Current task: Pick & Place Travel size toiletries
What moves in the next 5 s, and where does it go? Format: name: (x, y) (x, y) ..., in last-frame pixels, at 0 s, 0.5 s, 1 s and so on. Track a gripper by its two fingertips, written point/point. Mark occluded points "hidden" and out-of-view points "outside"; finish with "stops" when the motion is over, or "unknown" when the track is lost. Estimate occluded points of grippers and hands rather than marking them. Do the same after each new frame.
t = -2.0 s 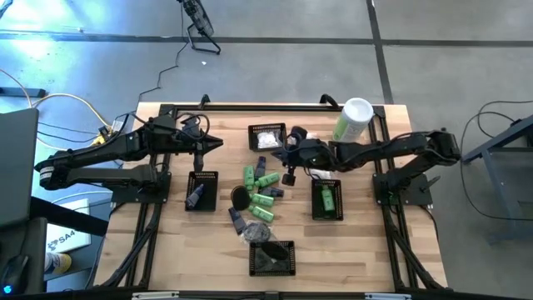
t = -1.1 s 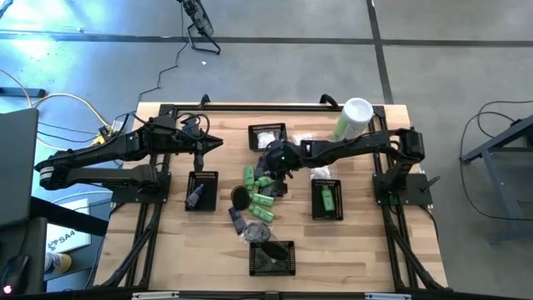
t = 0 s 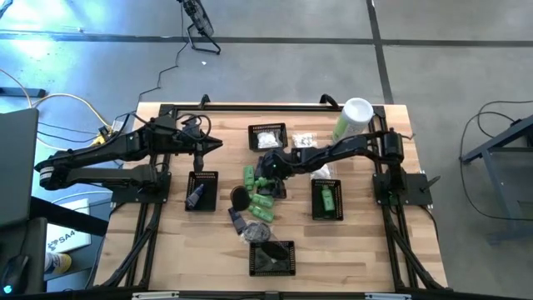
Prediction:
small green bottle: (266, 181) (268, 180) (269, 178) (269, 178) (269, 178) (269, 178) (269, 178) (269, 178) (269, 178) (271, 176) (284, 173)
robot's right gripper: (267, 186)/(266, 174) (271, 184)/(270, 173) (269, 184)/(269, 173) (269, 185)/(269, 173) (269, 183)/(269, 175) (269, 183)/(269, 175) (269, 184)/(269, 176) (269, 186)/(269, 174) (269, 184)/(269, 176) (269, 183)/(269, 175) (282, 174)/(284, 166)

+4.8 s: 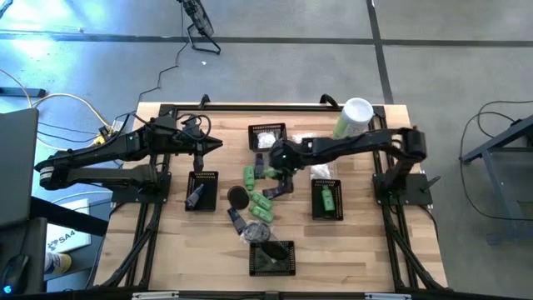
small green bottle: (274, 172) (298, 174) (315, 186) (319, 199) stops
robot's right gripper: (273, 177)/(274, 169) (301, 173)/(304, 166) (312, 189)/(317, 183) (320, 197)/(326, 191) (319, 196)/(326, 188) (310, 178)/(313, 171) (298, 161)/(301, 154) (289, 166)/(292, 155) (283, 179)/(284, 165) (286, 190)/(285, 178) (286, 193)/(285, 181)

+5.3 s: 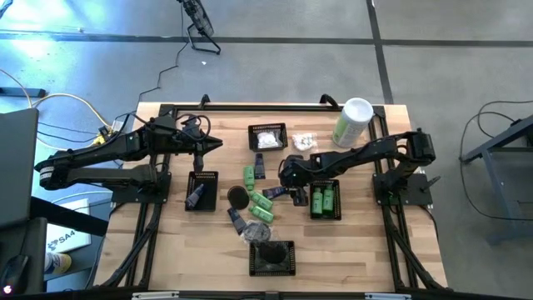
dark blue tube: (276, 192) (276, 192) (276, 192) (276, 191) (276, 184) (273, 170) (264, 154) stops
robot's left gripper: (222, 142)/(223, 143) (222, 142)/(223, 144) (222, 142)/(223, 144) (222, 142)/(223, 144) (222, 142)/(223, 144) (221, 137)/(222, 140) (230, 135)/(234, 143) (246, 140)/(250, 146) (254, 145)/(257, 150) stops
robot's right gripper: (286, 193)/(285, 181) (285, 196)/(284, 184) (285, 195)/(284, 185) (284, 193)/(283, 186) (286, 190)/(285, 183) (283, 171)/(284, 164) (271, 157)/(272, 149) stops

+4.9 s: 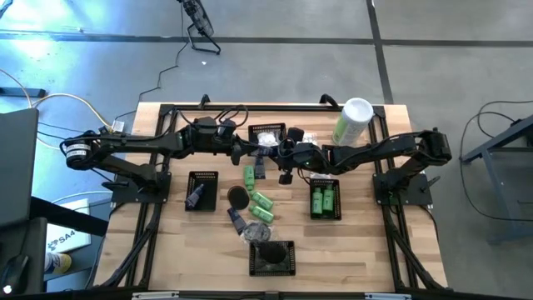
dark blue tube: (262, 151) (262, 151) (259, 148) (246, 154) (224, 167) (203, 180) stops
robot's left gripper: (257, 147)/(258, 147) (257, 147)/(258, 147) (256, 145)/(256, 146) (230, 150)/(230, 151) (205, 172)/(205, 172) (198, 175)/(199, 175) (197, 172)/(199, 175) (216, 161)/(216, 162) (226, 148)/(226, 149) (234, 154)/(235, 155) (236, 153)/(236, 153)
robot's right gripper: (270, 156)/(272, 148) (269, 158)/(271, 149) (276, 153)/(283, 137) (278, 160)/(283, 148) stops

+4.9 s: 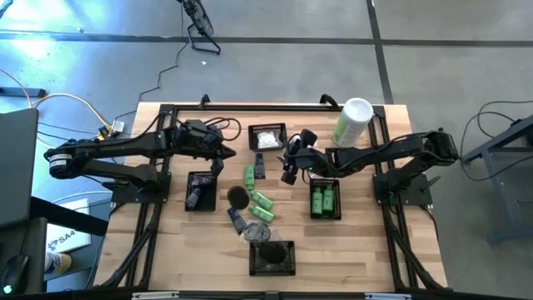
clear bag of white cotton: (321, 172) (321, 172) (321, 172) (321, 172) (321, 172) (319, 172) (314, 173) (308, 174) (306, 175) stops
robot's right gripper: (278, 156)/(283, 146) (300, 150)/(308, 144) (322, 161)/(330, 157) (334, 164)/(342, 162) (335, 165)/(336, 165) (334, 165)/(334, 165) (320, 166)/(320, 166) (311, 162)/(311, 162) (309, 163)/(315, 160) (310, 168)/(315, 165) (311, 167)/(311, 166)

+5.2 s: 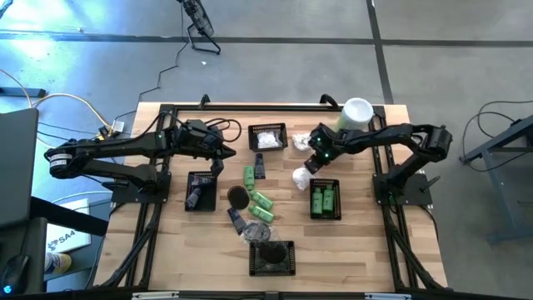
clear bag of white cotton: (303, 177) (296, 176) (293, 157) (286, 148) (278, 140) (268, 137) (266, 138) stops
robot's right gripper: (309, 166)/(309, 166) (298, 162)/(298, 162) (293, 154)/(293, 154) (289, 145)/(289, 145) (288, 133)/(288, 133) (274, 132)/(274, 132) (271, 131)/(271, 131) (269, 129)/(273, 125) (273, 142)/(274, 141) (282, 148)/(282, 148) (303, 148)/(303, 148)

